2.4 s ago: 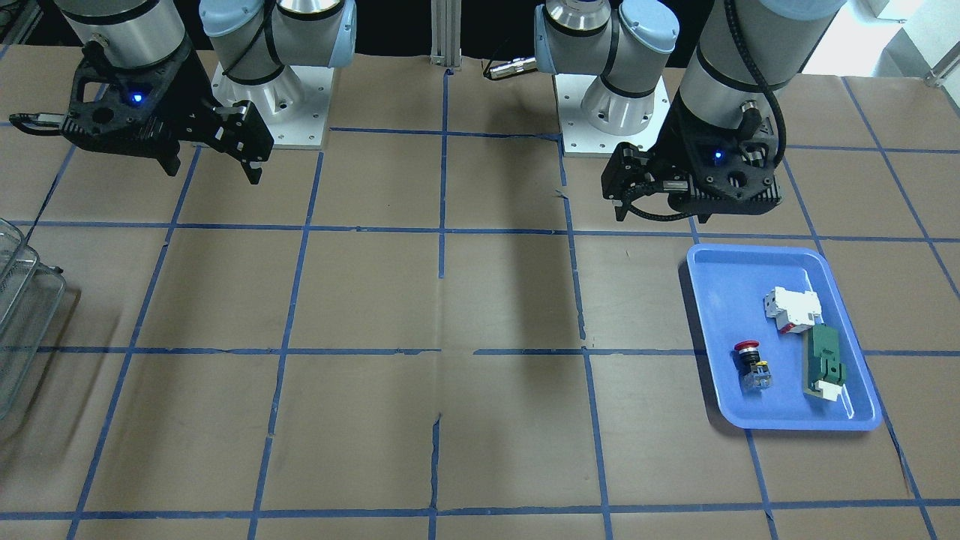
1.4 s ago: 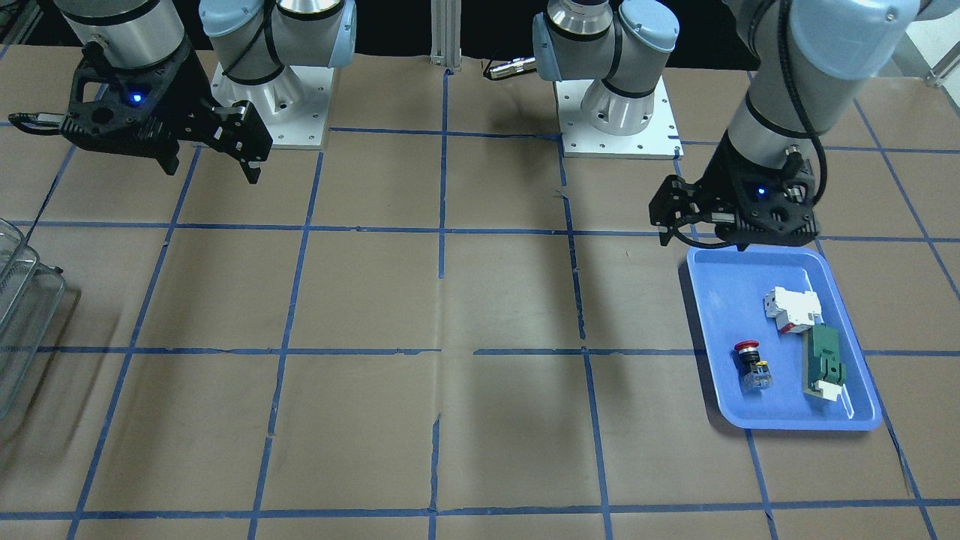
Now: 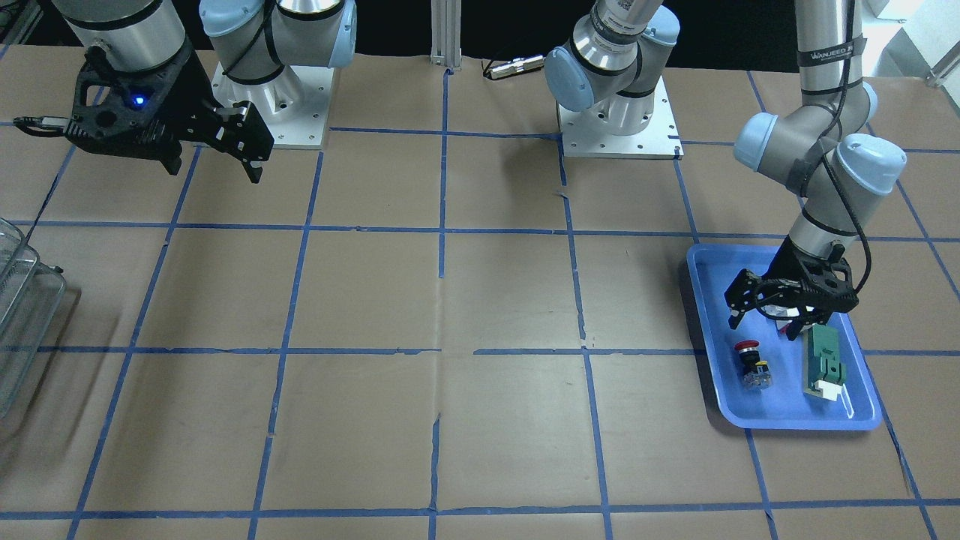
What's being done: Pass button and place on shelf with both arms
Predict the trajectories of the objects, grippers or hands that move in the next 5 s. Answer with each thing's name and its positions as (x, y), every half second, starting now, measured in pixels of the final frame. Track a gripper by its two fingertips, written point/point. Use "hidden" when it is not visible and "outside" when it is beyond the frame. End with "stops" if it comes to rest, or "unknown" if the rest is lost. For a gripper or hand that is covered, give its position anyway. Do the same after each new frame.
red-capped push button: (753, 365) (753, 365) (753, 365) (753, 365) (753, 365) (754, 365) (755, 365) (756, 366) (752, 372) (745, 386) (688, 364)
robot's left gripper: (784, 337)/(732, 327) (775, 347)/(725, 338) (767, 348)/(723, 343) (766, 349)/(724, 345) (760, 347)/(717, 343) (759, 350)/(717, 345) (762, 354)/(723, 350) (756, 356)/(731, 353) (765, 361)/(741, 358) (769, 379)/(743, 371) (715, 378)/(689, 359)
robot's right gripper: (254, 178)/(180, 170) (248, 182)/(176, 170) (250, 197)/(196, 170) (275, 212)/(243, 178) (277, 221)/(247, 185) (278, 221)/(249, 185) (280, 220)/(251, 184) stops

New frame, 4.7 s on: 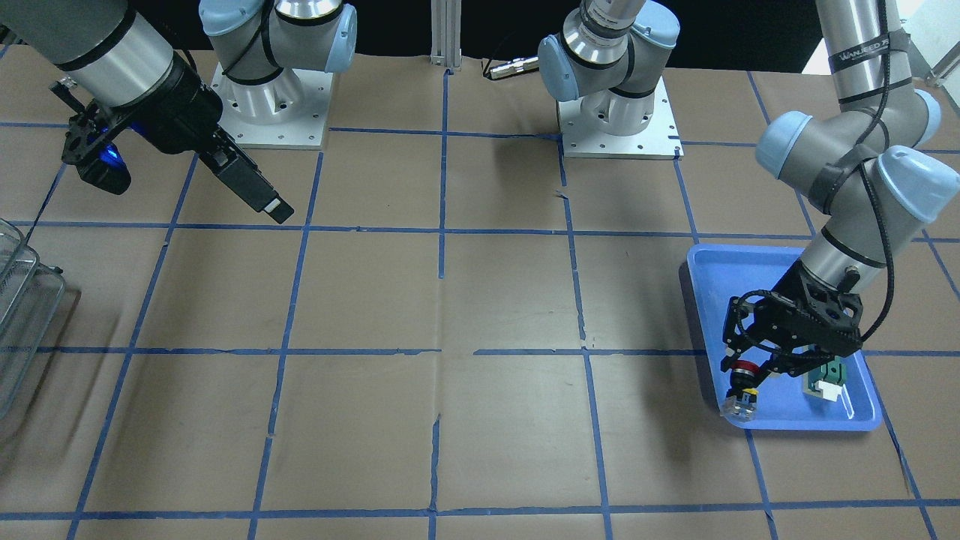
red-capped push button: (741, 391) (644, 341) (547, 290) (465, 226) (416, 178) (398, 162) (394, 162) (391, 162) (391, 160) stops
robot's left gripper: (750, 383)/(724, 369) (670, 361)/(648, 335) (561, 304)/(549, 275) (488, 249)/(485, 220) (427, 192)/(429, 165) (415, 185)/(417, 159) stops
robot's right gripper: (285, 214)/(256, 178) (277, 217)/(251, 180) (274, 216)/(254, 179) (289, 206)/(281, 168) (308, 196)/(310, 154) (316, 196)/(329, 143) (325, 216)/(344, 151) (337, 198)/(355, 131) (348, 178)/(364, 115) (367, 170)/(380, 107) (371, 175)/(384, 112)

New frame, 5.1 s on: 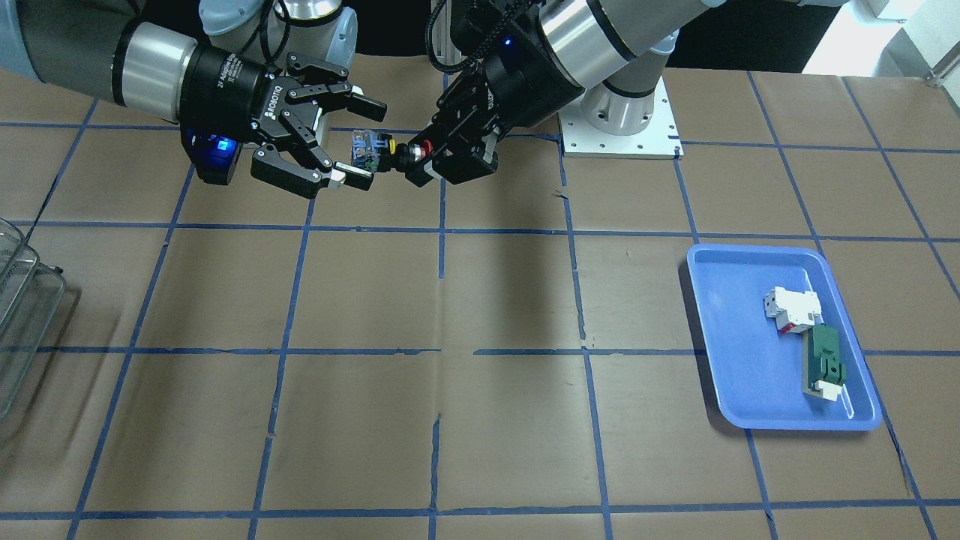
red-capped push button: (389, 152) (389, 147) (389, 142) (392, 138) (394, 136) (374, 150) (314, 166) (203, 186) (91, 205) (21, 218) hidden
robot's left gripper: (409, 180)/(411, 154) (409, 177)/(411, 151) (409, 174)/(411, 148) (409, 173)/(411, 148) (410, 180)/(413, 143) (416, 189)/(419, 129) (440, 209)/(428, 141) (543, 263)/(499, 203) (647, 271)/(584, 233) (686, 260)/(614, 244) (712, 245)/(640, 246)
robot's right gripper: (371, 178)/(384, 116) (373, 175)/(386, 113) (381, 169)/(390, 121) (392, 153)/(397, 128) (391, 153)/(396, 128) (384, 157)/(389, 132) (323, 195)/(332, 172) (252, 220)/(253, 204) (133, 222)/(118, 211) outside outside

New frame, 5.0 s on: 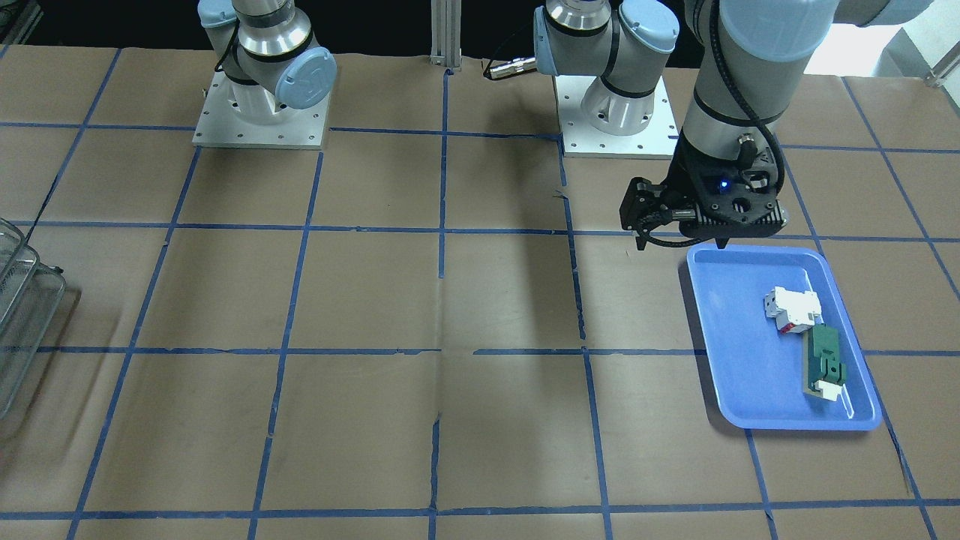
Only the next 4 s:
robot's right gripper: outside outside outside outside (6, 186)/outside (157, 175)/(92, 164) (252, 165)/(183, 153) (272, 154)/(205, 142) (276, 157)/(207, 149)

